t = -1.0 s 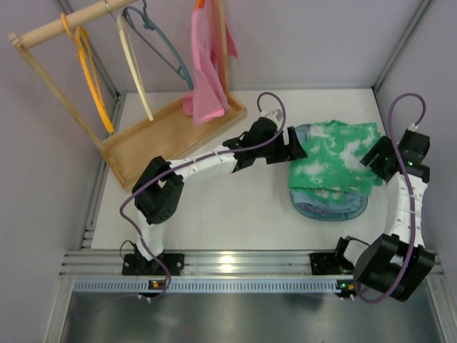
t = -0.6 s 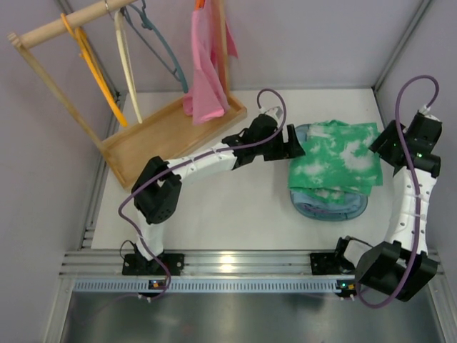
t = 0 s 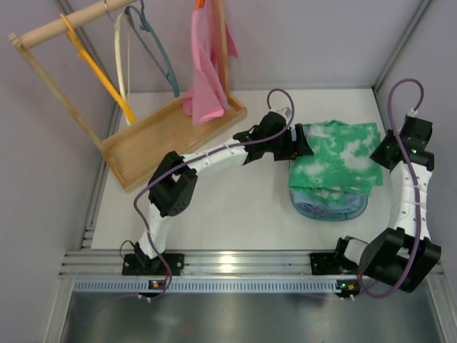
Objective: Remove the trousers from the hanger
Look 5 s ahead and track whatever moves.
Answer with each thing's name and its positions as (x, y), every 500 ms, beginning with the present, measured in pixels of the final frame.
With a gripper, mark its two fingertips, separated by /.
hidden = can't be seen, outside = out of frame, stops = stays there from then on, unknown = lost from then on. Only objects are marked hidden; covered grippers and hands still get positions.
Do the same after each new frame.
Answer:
green tie-dye trousers: (336, 159) (336, 159) (336, 159) (336, 159) (346, 150) (345, 151) (343, 154) (343, 156) (342, 156) (334, 156) (323, 154)
orange hanger: (99, 71) (95, 74) (91, 74) stops
cream hanger: (123, 65) (128, 64) (129, 64) (127, 65) (131, 64) (132, 64) (128, 64) (129, 64) (131, 64) (128, 64) (132, 64)
robot's left gripper: (296, 158)/(314, 154) (296, 157)/(315, 153) (295, 156)/(314, 153) (294, 155)/(312, 152) (293, 150)/(312, 147) (299, 155)/(317, 151) (315, 161)/(333, 156) (321, 161)/(337, 154) (327, 157)/(328, 157) (313, 152)/(313, 151) (304, 148)/(305, 148)
robot's right gripper: (372, 156)/(375, 157) (375, 135)/(391, 142) (368, 150)/(381, 156) (371, 152)/(373, 152) (386, 126)/(386, 126) (381, 129)/(381, 129) (375, 141)/(375, 141) (373, 145)/(373, 145) (370, 144)/(370, 144) (367, 143)/(367, 143) (350, 144)/(368, 152)

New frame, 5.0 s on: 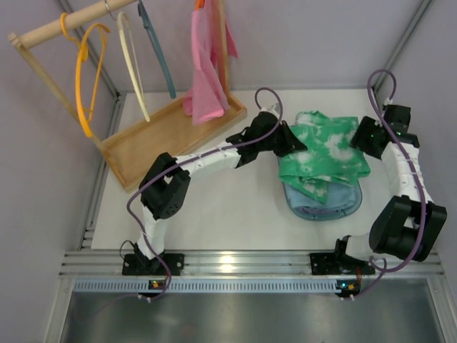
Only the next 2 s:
green tie-dye trousers: (323, 154) (319, 156) (315, 158) (328, 152) (338, 151)
blue basket with blue clothes: (320, 171) (318, 172) (318, 172) (332, 165) (341, 162)
robot's left gripper: (305, 148)/(306, 148) (282, 146)/(300, 141) (247, 135)/(267, 132) (239, 147)/(261, 146) (243, 133)/(265, 133)
robot's right gripper: (351, 144)/(366, 151) (353, 121)/(376, 130) (317, 155)/(320, 155) (321, 159)/(322, 160) (319, 134)/(340, 142)

